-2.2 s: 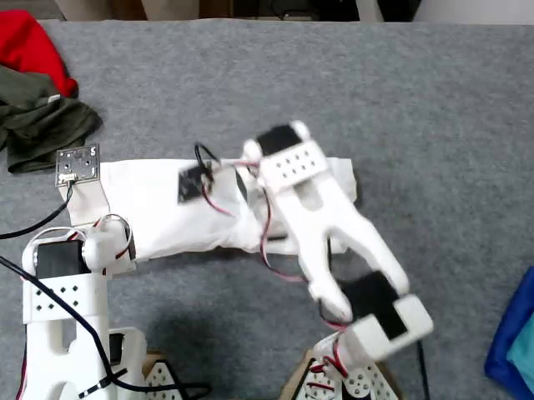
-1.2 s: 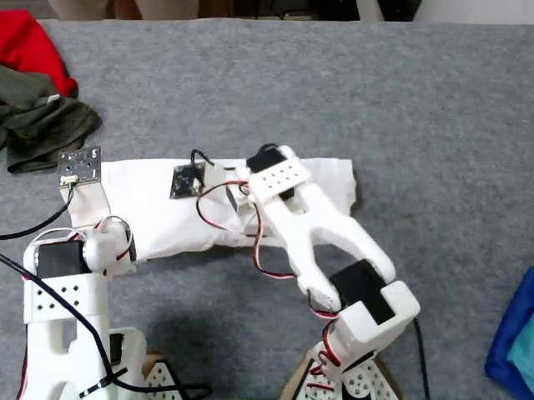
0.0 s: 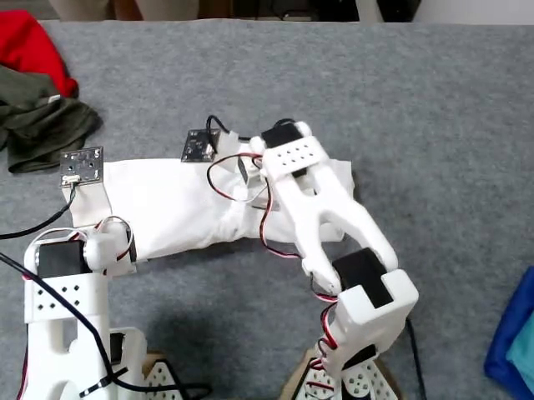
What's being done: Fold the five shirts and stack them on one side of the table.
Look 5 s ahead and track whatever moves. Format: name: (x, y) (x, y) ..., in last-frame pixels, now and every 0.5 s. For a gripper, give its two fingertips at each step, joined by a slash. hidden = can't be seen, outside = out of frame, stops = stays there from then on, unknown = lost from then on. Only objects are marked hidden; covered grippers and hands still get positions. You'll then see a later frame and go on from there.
white shirt: (218, 205) (218, 205) (218, 205) (218, 205) (216, 206) (211, 206) (202, 206) (226, 206) (252, 206) (260, 207) (267, 208)
left gripper: (124, 249)/(128, 249) (122, 247)/(127, 247) (100, 219)/(117, 222) (93, 198)/(120, 208) (100, 197)/(120, 208) (112, 191)/(119, 198) (126, 174)/(132, 179) (193, 168)/(198, 171) (256, 168)/(261, 171) (295, 175)/(300, 178) (319, 182)/(329, 186)
right gripper: (261, 208)/(265, 205) (282, 192)/(286, 188) (319, 222)/(323, 218) (330, 256)/(335, 253) (332, 267)/(337, 264) (342, 260)/(347, 257) (367, 241)/(372, 238) (414, 240)/(419, 237) (448, 259)/(453, 256) (453, 262)/(458, 260) (453, 262)/(458, 260)

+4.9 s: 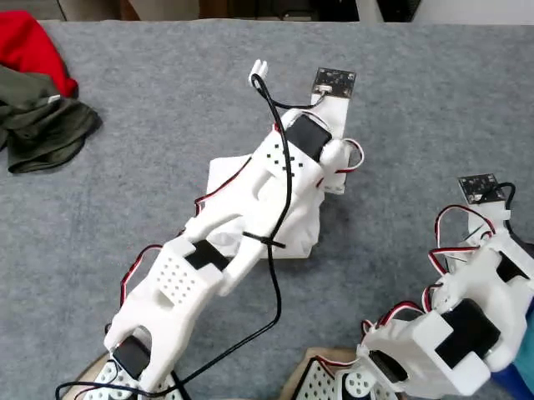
white shirt: (265, 207) (274, 213) (274, 213) (272, 213) (256, 204) (249, 201) (249, 200) (255, 198) (261, 196) stops
left gripper: (318, 182)/(323, 185) (296, 178)/(321, 181) (243, 167)/(262, 166) (218, 175)/(228, 177) (202, 169)/(208, 171) (194, 161)/(200, 163) (191, 159)/(197, 160) (188, 159)/(194, 161) (186, 160)/(192, 162) (196, 163)/(202, 165) (201, 210)/(207, 212)
right gripper: (453, 262)/(458, 260) (451, 261)/(456, 258) (446, 258)/(451, 255) (445, 257)/(450, 254) (445, 257)/(450, 254) (386, 243)/(391, 240) (297, 223)/(302, 219) (295, 209)/(300, 206) (306, 195)/(311, 192) (303, 160)/(308, 156) (296, 160)/(301, 157)

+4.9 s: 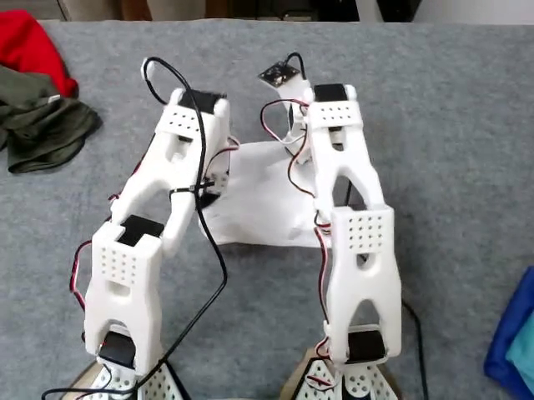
white shirt: (263, 194) (264, 191) (264, 190) (264, 190) (269, 190) (275, 191) (274, 191) (274, 191) (272, 191) (268, 193) (268, 194)
left gripper: (203, 202)/(209, 204) (197, 231)/(203, 233) (185, 191)/(191, 193) (189, 171)/(195, 172) (193, 167)/(199, 169) (196, 165)/(202, 167) (196, 153)/(202, 155) (226, 203)/(232, 204) (230, 231)/(236, 232) (221, 231)/(227, 233) (212, 202)/(218, 204)
right gripper: (296, 162)/(301, 158) (296, 156)/(301, 153) (296, 142)/(301, 138) (289, 153)/(294, 150) (304, 182)/(309, 179) (325, 213)/(330, 210) (321, 183)/(326, 180) (326, 178)/(331, 175) (320, 169)/(325, 166) stops

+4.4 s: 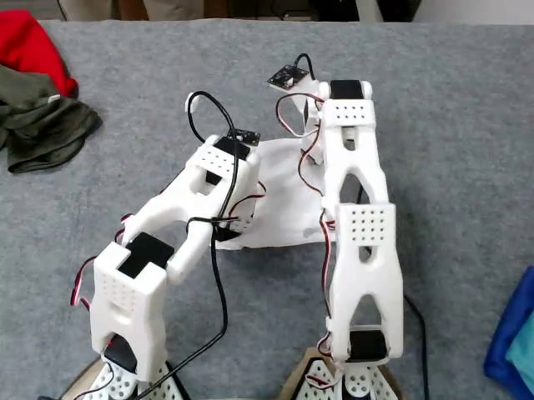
white shirt: (268, 193) (268, 194) (268, 194) (268, 194) (271, 192) (273, 187) (275, 192) (278, 197) stops
left gripper: (223, 237)/(229, 238) (214, 208)/(220, 210) (205, 180)/(211, 181) (203, 170)/(209, 172) (203, 171)/(209, 173) (201, 183)/(207, 185) (219, 214)/(225, 215) (228, 215)/(233, 217) (186, 168)/(193, 169) (149, 204)/(156, 204) (119, 237)/(126, 237)
right gripper: (313, 163)/(318, 160) (316, 166)/(321, 163) (318, 170)/(323, 166) (314, 200)/(319, 197) (316, 217)/(321, 214) (319, 195)/(324, 191) (318, 161)/(323, 157) (325, 141)/(330, 137) (358, 134)/(363, 131) (351, 170)/(361, 168) (340, 198)/(359, 198)

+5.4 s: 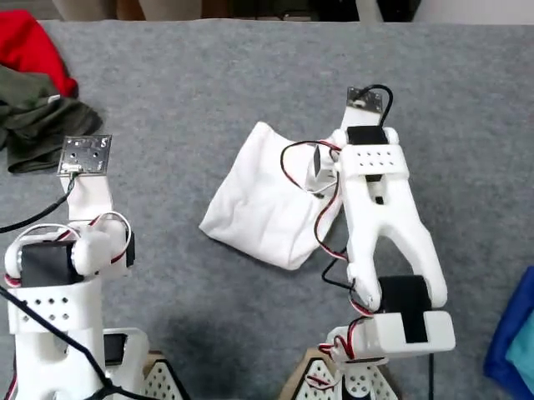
white shirt: (278, 198) (278, 198) (278, 196) (280, 193) (309, 188) (378, 205) (447, 260) (517, 314) (532, 348) (532, 360) (532, 362)
right gripper: (317, 195)/(355, 198) (309, 181)/(355, 190) (302, 189)/(340, 201) (307, 189)/(332, 198) (344, 183)/(354, 187) (387, 177)/(394, 181) outside outside outside outside outside

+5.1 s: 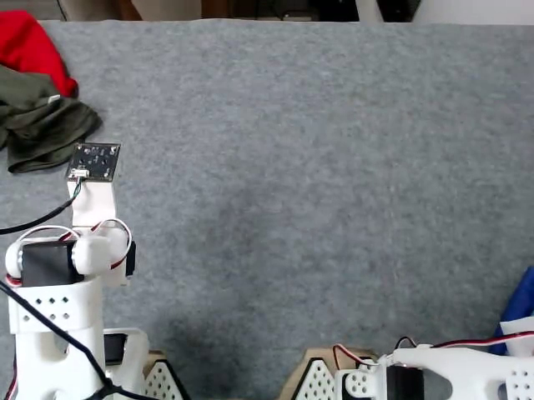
olive green shirt: (35, 119) (35, 119) (35, 119) (35, 119) (32, 120) (49, 125) (108, 149) (142, 195) (129, 211) (125, 221) (124, 223)
left gripper: (121, 262)/(128, 262) (90, 248)/(100, 248) (49, 194)/(61, 190) (8, 141)/(23, 132) (20, 123)/(25, 121) (62, 107)/(67, 104) (171, 170)/(177, 169) (177, 265)/(184, 266) (106, 276)/(114, 278) (41, 257)/(60, 237) (17, 214)/(42, 199)
right gripper: outside outside outside (406, 218)/(417, 222) (404, 220)/(415, 224) (399, 232)/(410, 235) (394, 263)/(403, 266) (398, 281)/(406, 284) (398, 282)/(406, 285) (348, 244)/(356, 243) (310, 228)/(317, 225)

